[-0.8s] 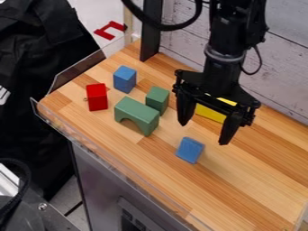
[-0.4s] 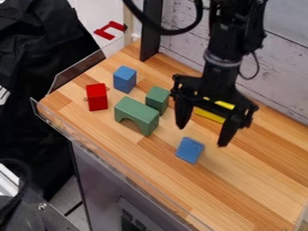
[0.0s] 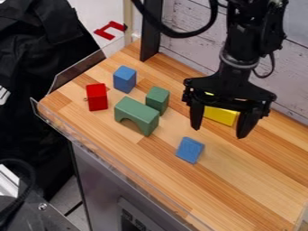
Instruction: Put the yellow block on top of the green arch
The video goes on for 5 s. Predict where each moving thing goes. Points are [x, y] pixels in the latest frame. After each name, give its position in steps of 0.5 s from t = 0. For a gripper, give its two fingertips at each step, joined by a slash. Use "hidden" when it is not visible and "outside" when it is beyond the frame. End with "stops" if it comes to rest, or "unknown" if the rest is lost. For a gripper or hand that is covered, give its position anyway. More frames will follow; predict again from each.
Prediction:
yellow rectangular block: [218, 108] [218, 108] [218, 108] [218, 108] [218, 108] [218, 108] [218, 108] [211, 105] [202, 96] [185, 84] [160, 78]
black robot gripper: [196, 129]/[240, 138] [221, 125]/[260, 116] [227, 121]/[253, 97] [223, 113]/[246, 90] [219, 105]/[238, 82] [216, 107]/[231, 86] [211, 116]/[224, 96] [202, 117]/[211, 98] [192, 108]/[199, 91] [174, 97]/[182, 79] [148, 91]/[158, 73]

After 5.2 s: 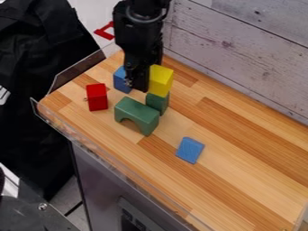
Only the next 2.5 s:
yellow rectangular block: [151, 77] [144, 86] [140, 93] [140, 98] stops
black robot gripper: [139, 91]/[149, 73] [132, 99]/[142, 81] [127, 106]/[138, 88] [127, 110]/[138, 92] [125, 112]/[141, 91] [124, 114]/[145, 89]

